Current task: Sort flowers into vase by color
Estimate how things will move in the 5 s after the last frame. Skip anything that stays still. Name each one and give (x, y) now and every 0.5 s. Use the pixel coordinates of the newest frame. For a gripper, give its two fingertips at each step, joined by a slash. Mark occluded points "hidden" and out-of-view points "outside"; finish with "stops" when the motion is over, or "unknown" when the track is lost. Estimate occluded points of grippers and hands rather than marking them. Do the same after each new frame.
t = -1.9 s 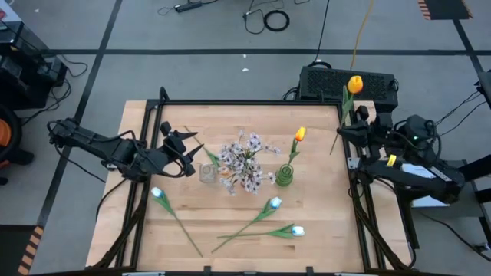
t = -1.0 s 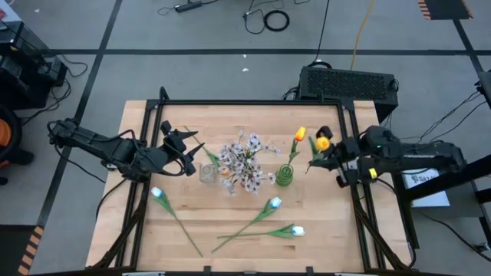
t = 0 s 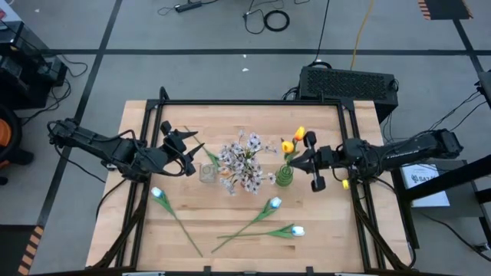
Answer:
yellow tulip: (288, 156) (282, 157) (277, 160) (275, 162) (272, 164) (272, 166) (275, 166) (278, 167) stops
robot's left gripper: (198, 132)/(204, 143) (198, 132)/(204, 143) (198, 132)/(204, 143) (198, 132)/(204, 143) (198, 132)/(204, 143) (199, 133)/(205, 144) (199, 133)/(205, 144) (199, 133)/(204, 144) (196, 130)/(201, 140) (189, 139)/(191, 146) (193, 137)/(193, 144)
robot's right gripper: (287, 163)/(287, 163) (283, 164)/(283, 164) (280, 166)/(280, 166) (279, 167)/(279, 167) (279, 168)/(279, 168) (280, 170)/(279, 168) (287, 170)/(286, 165) (298, 170)/(297, 165) (302, 170)/(301, 165) stops

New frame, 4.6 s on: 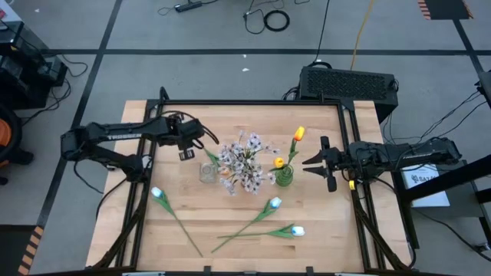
yellow tulip: (210, 155) (210, 155) (210, 155) (210, 155) (217, 147) (221, 138) (217, 125) (212, 100) (202, 86) (197, 110) (192, 139)
robot's left gripper: (187, 133)/(188, 140) (192, 137)/(192, 144) (196, 132)/(193, 142) (194, 137)/(191, 144) (193, 139)/(192, 140) (192, 134)/(192, 134) (186, 127)/(186, 127) (183, 115)/(183, 115) (192, 108)/(192, 108) (205, 130)/(205, 130) (219, 156)/(219, 156)
robot's right gripper: (302, 169)/(302, 164) (302, 169)/(302, 164) (302, 169)/(302, 164) (302, 169)/(302, 164) (302, 169)/(302, 164) (302, 169)/(302, 164) (302, 169)/(302, 164) (302, 169)/(302, 164) (303, 164)/(302, 159) (306, 160)/(305, 155) (312, 165)/(310, 159)

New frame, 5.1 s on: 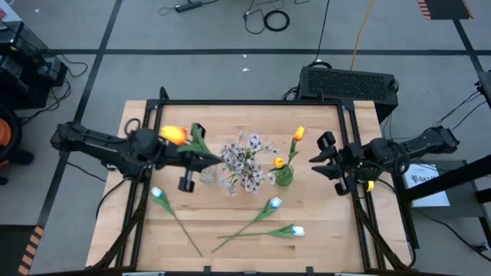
yellow tulip: (192, 143) (209, 166) (247, 187) (268, 192) (280, 191) (288, 189) (297, 190) (308, 187) (320, 180) (333, 165) (327, 162)
robot's left gripper: (222, 160)/(222, 160) (237, 181)/(237, 181) (259, 196)/(259, 196) (271, 200)/(271, 200) (272, 196)/(272, 196) (272, 193)/(272, 193) (271, 197)/(270, 203) (258, 204)/(254, 217) (249, 200)/(247, 213) (249, 193)/(248, 206) (250, 189)/(249, 202)
robot's right gripper: (312, 167)/(309, 161) (291, 185)/(288, 176) (273, 210)/(272, 193) (277, 204)/(278, 185) (273, 201)/(273, 184) (273, 197)/(273, 193) (286, 196)/(286, 196) (306, 194)/(306, 194) (310, 184)/(310, 184) (320, 164)/(320, 164) (312, 164)/(312, 164)

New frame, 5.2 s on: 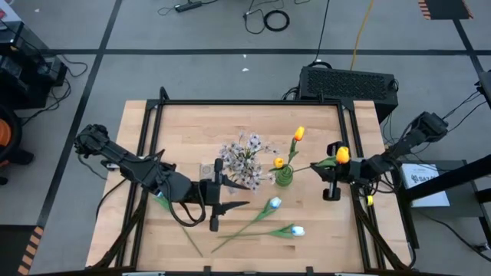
yellow tulip: (325, 162) (319, 160) (312, 160) (303, 163) stops
robot's left gripper: (250, 189)/(249, 202) (250, 189)/(249, 201) (250, 189)/(249, 201) (250, 189)/(249, 201) (251, 186)/(250, 199) (250, 185)/(250, 197) (250, 185)/(249, 197) (249, 187)/(249, 199) (246, 193)/(245, 205) (239, 187)/(239, 199) (235, 189)/(236, 200)
robot's right gripper: (311, 165)/(311, 164) (302, 163)/(302, 163) (300, 165)/(300, 164) (292, 165)/(292, 165) (290, 168)/(290, 167) (289, 169)/(290, 163) (291, 173)/(292, 163) (296, 178)/(297, 164) (306, 180)/(306, 166) (313, 186)/(310, 173) (305, 185)/(304, 176)

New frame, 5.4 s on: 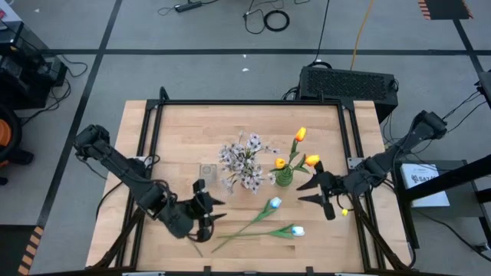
light blue tulip: (253, 221) (253, 221) (253, 221) (253, 221) (253, 221) (253, 221) (254, 220) (257, 226) (259, 241) (256, 251) (250, 253)
robot's left gripper: (225, 203)/(227, 213) (205, 237)/(205, 248) (200, 240)/(202, 249) (228, 234)/(231, 243) (241, 217)/(245, 227) (245, 222)/(248, 234) (248, 220)/(250, 226) (248, 226)/(248, 227) (245, 239)/(245, 239) (240, 251)/(240, 251) (238, 252)/(238, 253)
robot's right gripper: (298, 199)/(297, 191) (298, 209)/(297, 202) (298, 216)/(297, 208) (297, 215)/(296, 207) (297, 216)/(296, 208) (295, 217)/(295, 209) (295, 215)/(294, 208) (295, 215)/(294, 207) (294, 212)/(294, 205) (296, 225)/(294, 217) (299, 235)/(296, 225)

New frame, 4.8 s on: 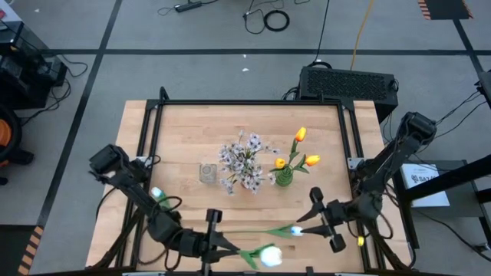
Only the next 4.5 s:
light blue tulip: (253, 254) (246, 251) (233, 268) (236, 272) (239, 271) (238, 268) (229, 245) (223, 235) (225, 225) (223, 227)
robot's left gripper: (240, 253)/(240, 254) (241, 247)/(241, 249) (233, 261)/(233, 262) (236, 271)/(235, 272) (239, 267)/(238, 268) (236, 266)/(235, 268) (236, 237)/(235, 257) (237, 222)/(240, 241) (225, 230)/(227, 246) (237, 228)/(239, 241)
robot's right gripper: (301, 231)/(297, 223) (274, 246)/(271, 232) (237, 249)/(237, 232) (233, 254)/(232, 241) (232, 251)/(231, 246) (234, 250)/(234, 250) (239, 244)/(239, 244) (248, 237)/(248, 237) (252, 238)/(252, 238) (253, 237)/(253, 237)

